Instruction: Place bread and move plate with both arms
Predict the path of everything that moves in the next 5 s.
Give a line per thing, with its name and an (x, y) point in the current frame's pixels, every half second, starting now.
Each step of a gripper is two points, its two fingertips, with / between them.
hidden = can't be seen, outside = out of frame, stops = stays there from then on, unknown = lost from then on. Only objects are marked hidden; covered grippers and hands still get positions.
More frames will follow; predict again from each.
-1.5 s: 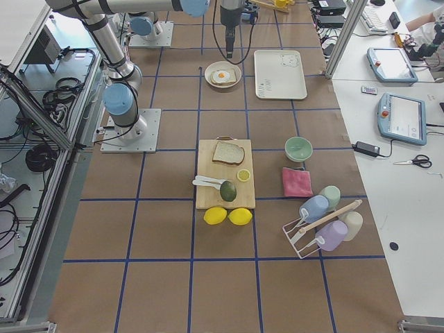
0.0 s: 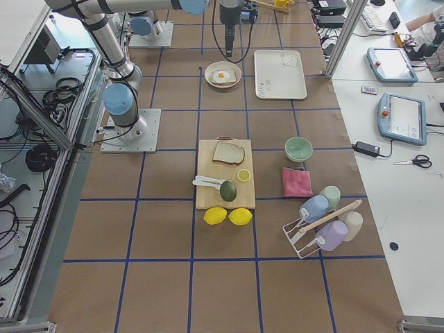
robot's right gripper: (230, 43)/(229, 57) (230, 43)/(229, 56) (230, 43)/(229, 57) (231, 47)/(230, 61) (236, 61)/(235, 74) (243, 92)/(239, 105) (242, 118)/(238, 127) (241, 132)/(237, 140) (240, 140)/(236, 148) (241, 142)/(237, 150) (240, 145)/(236, 152)

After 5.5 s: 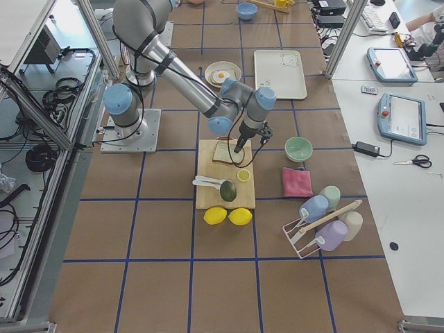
bread slice: (228, 153) (228, 152) (227, 150) (229, 125) (229, 100) (224, 79) (222, 75) stops
robot's right gripper: (238, 147)/(236, 152) (237, 149)/(237, 149) (235, 143)/(235, 144) (235, 122)/(235, 123) (238, 89)/(238, 89) (232, 68)/(232, 68) (228, 63)/(227, 64) (228, 66)/(227, 66) (230, 67)/(229, 68) (240, 60)/(234, 68) (249, 56)/(246, 68)

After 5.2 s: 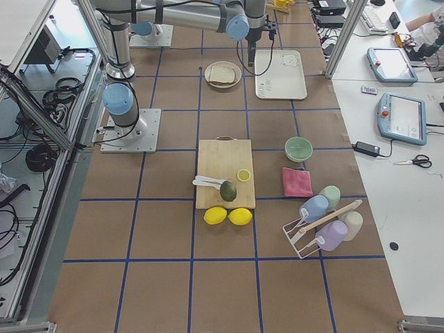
bread slice: (222, 74) (222, 74) (222, 74) (222, 74) (222, 74) (223, 74) (226, 73) (228, 73) (236, 71) (252, 70) (268, 68)
round cream plate with egg toast: (223, 75) (223, 75) (223, 75) (223, 75) (223, 75) (224, 74) (226, 73) (229, 72) (237, 70) (253, 68) (268, 67)
robot's left gripper: outside (233, 13)/(233, 21) (227, 37)/(231, 44) (224, 51)/(228, 58) (222, 56)/(226, 63) (220, 60)/(222, 65) (221, 64)/(221, 64) (224, 60)/(224, 60) (231, 54)/(231, 54) (251, 49)/(251, 49) (268, 51)/(268, 52)
robot's right gripper: (250, 54)/(250, 66) (237, 48)/(240, 61) stops

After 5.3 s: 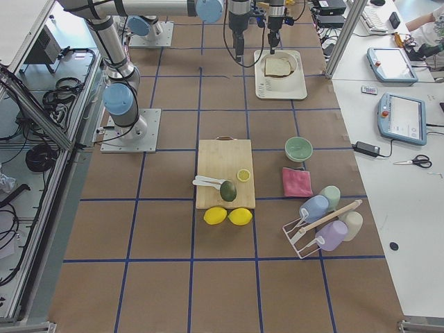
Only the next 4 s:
robot's left gripper: (272, 54)/(272, 54) (271, 58)/(272, 58) (271, 53)/(274, 55) (266, 29)/(272, 33) (251, 12)/(256, 15) outside/(238, 4) outside outside outside

